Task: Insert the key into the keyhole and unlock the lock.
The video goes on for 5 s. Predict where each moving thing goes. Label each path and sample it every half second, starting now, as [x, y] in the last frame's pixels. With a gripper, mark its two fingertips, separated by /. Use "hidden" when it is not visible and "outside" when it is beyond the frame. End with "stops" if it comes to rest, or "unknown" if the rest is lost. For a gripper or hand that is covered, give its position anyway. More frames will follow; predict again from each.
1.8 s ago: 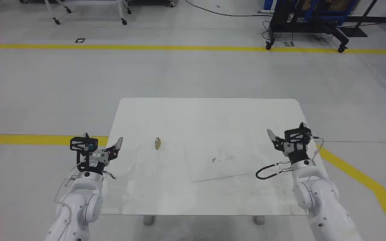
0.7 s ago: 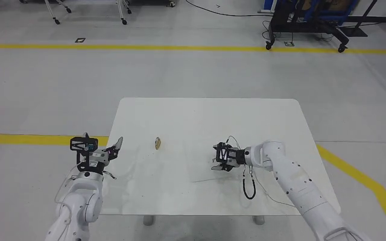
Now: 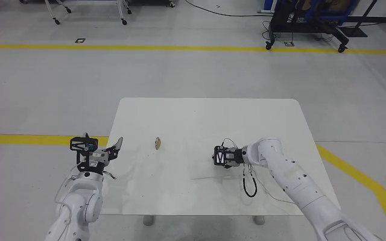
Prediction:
small metal key: [213, 158] [215, 158] [217, 158] [218, 158] [218, 158] [218, 158] [218, 158] [219, 157] [219, 153] [220, 149] [221, 143]
robot's left gripper: [87, 134]/[126, 138] [87, 134]/[126, 138] [87, 132]/[127, 137] [117, 121]/[153, 134] [162, 127]/[184, 153] [184, 136]/[199, 164] [187, 137]/[202, 164] [187, 135]/[203, 161] [184, 126]/[204, 152] [172, 121]/[194, 147] [178, 123]/[195, 152]
robot's right gripper: [213, 160]/[213, 159] [216, 160]/[216, 160] [217, 160]/[217, 160] [217, 160]/[217, 160] [217, 160]/[217, 160] [217, 160]/[217, 160] [216, 160]/[216, 160] [218, 159]/[218, 158] [218, 153]/[218, 152] [221, 145]/[221, 144] [221, 145]/[221, 144]

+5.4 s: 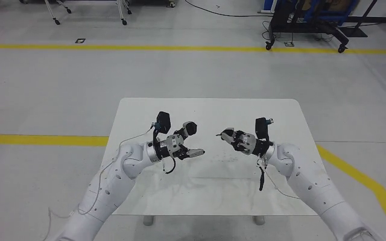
robot's left gripper: [196, 124]/[203, 154] [197, 125]/[204, 155] [196, 125]/[204, 154] [198, 126]/[195, 141] [204, 128]/[203, 138] [212, 129]/[213, 136] [214, 131]/[214, 131] [213, 131]/[213, 131] [216, 139]/[216, 140] [217, 140]/[217, 140] [218, 143]/[218, 144]
robot's right gripper: [221, 133]/[221, 133] [221, 132]/[221, 132] [222, 131]/[222, 131] [221, 126]/[221, 126] [219, 127]/[219, 127] [215, 129]/[215, 129] [215, 129]/[215, 128] [216, 131]/[215, 128] [220, 136]/[220, 136] stops

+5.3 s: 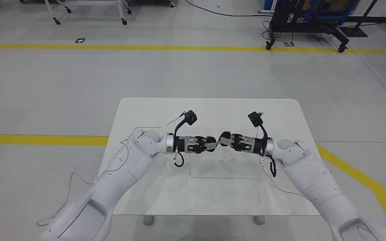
small metal key: [218, 143] [218, 144] [219, 144] [223, 141] [233, 132] [235, 131] [235, 131] [235, 131] [235, 131] [235, 131] [236, 125]
brass padlock: hidden hidden hidden hidden [158, 143] [158, 143] [158, 143] [158, 143] [159, 143] [160, 143] [166, 138]
robot's left gripper: [218, 145]/[218, 145] [218, 144]/[218, 144] [217, 143]/[217, 143] [213, 130]/[215, 139] [192, 118]/[197, 134] [157, 125]/[177, 145] [152, 135]/[170, 146] [156, 136]/[166, 141] [161, 141]/[161, 141] [163, 136]/[163, 136] [167, 135]/[167, 135]
robot's right gripper: [219, 140]/[219, 138] [218, 141]/[218, 141] [219, 145]/[219, 145] [226, 139]/[225, 139] [239, 131]/[239, 130] stops

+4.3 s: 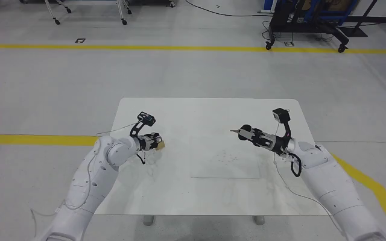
small metal key: [235, 131] [235, 131] [236, 117] [234, 114] [238, 107] [240, 106] [242, 106] [238, 110] [230, 118] [222, 126] [220, 127]
brass padlock: [159, 143] [161, 142] [173, 132] [184, 135] [185, 126] [194, 119] [203, 113] [207, 112] [209, 115] [210, 118] [210, 119]
robot's left gripper: [161, 138]/[161, 138] [163, 136]/[163, 136] [175, 127]/[175, 127] [186, 129]/[186, 129] [194, 119]/[194, 118] [199, 119]/[199, 119] [211, 105]/[211, 104] [211, 105]/[211, 105] [216, 117]/[216, 117] stops
robot's right gripper: [239, 130]/[239, 130] [239, 130]/[239, 130] [240, 117]/[240, 117] [238, 115]/[238, 115] [241, 107]/[241, 107] [239, 106]/[239, 106] [247, 106]/[247, 106] [247, 106]/[247, 106] [234, 117]/[234, 117] [226, 125]/[226, 125] [222, 126]/[222, 126]

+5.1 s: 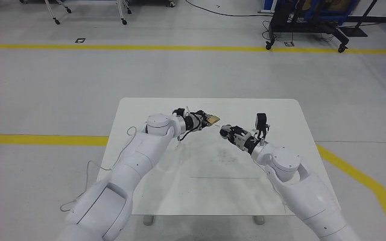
small metal key: [220, 127] [220, 126] [221, 125] [219, 125] [217, 125] [217, 122] [210, 113] [211, 110] [215, 116] [218, 118] [221, 119]
brass padlock: [210, 119] [211, 120] [211, 121] [211, 122] [211, 122] [212, 119] [205, 110] [206, 107] [209, 112] [213, 114] [216, 115]
robot's left gripper: [214, 116]/[214, 115] [214, 117]/[214, 117] [214, 118]/[214, 117] [214, 118]/[214, 118] [215, 119]/[215, 118] [216, 114]/[216, 113] [203, 101]/[203, 100] [207, 100]/[207, 100] [205, 103]/[205, 103] [216, 108]/[216, 108] [217, 109]/[217, 109]
robot's right gripper: [222, 126]/[222, 126] [222, 124]/[222, 124] [223, 125]/[223, 125] [219, 127]/[219, 127] [216, 127]/[216, 127] [219, 118]/[220, 128] [222, 112]/[223, 136] [238, 108]/[224, 137] [240, 109]/[225, 138] [227, 117]/[223, 130] [227, 115]/[222, 127]

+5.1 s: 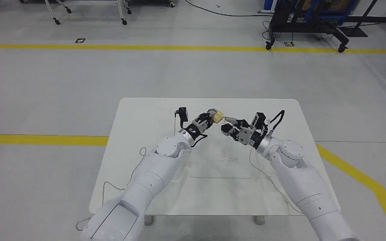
small metal key: [221, 119] [222, 120] [222, 120] [224, 121] [226, 121] [224, 128] [226, 139] [231, 153] [230, 157] stops
brass padlock: [217, 116] [217, 116] [218, 116] [218, 116] [220, 116] [221, 122] [223, 133] [227, 147] [229, 151] stops
robot's left gripper: [217, 109]/[217, 109] [218, 109]/[218, 109] [218, 109]/[218, 109] [217, 109]/[217, 109] [217, 108]/[217, 108] [218, 109]/[218, 109] [226, 133]/[226, 133] [228, 147]/[231, 145] [218, 137]/[233, 121] [207, 119]/[208, 102] [205, 119]/[204, 102]
robot's right gripper: [226, 115]/[222, 126] [223, 120]/[223, 120] [223, 121]/[223, 121] [225, 121]/[225, 122] [227, 121]/[227, 123] [250, 104]/[235, 128] [286, 98]/[257, 124] stops

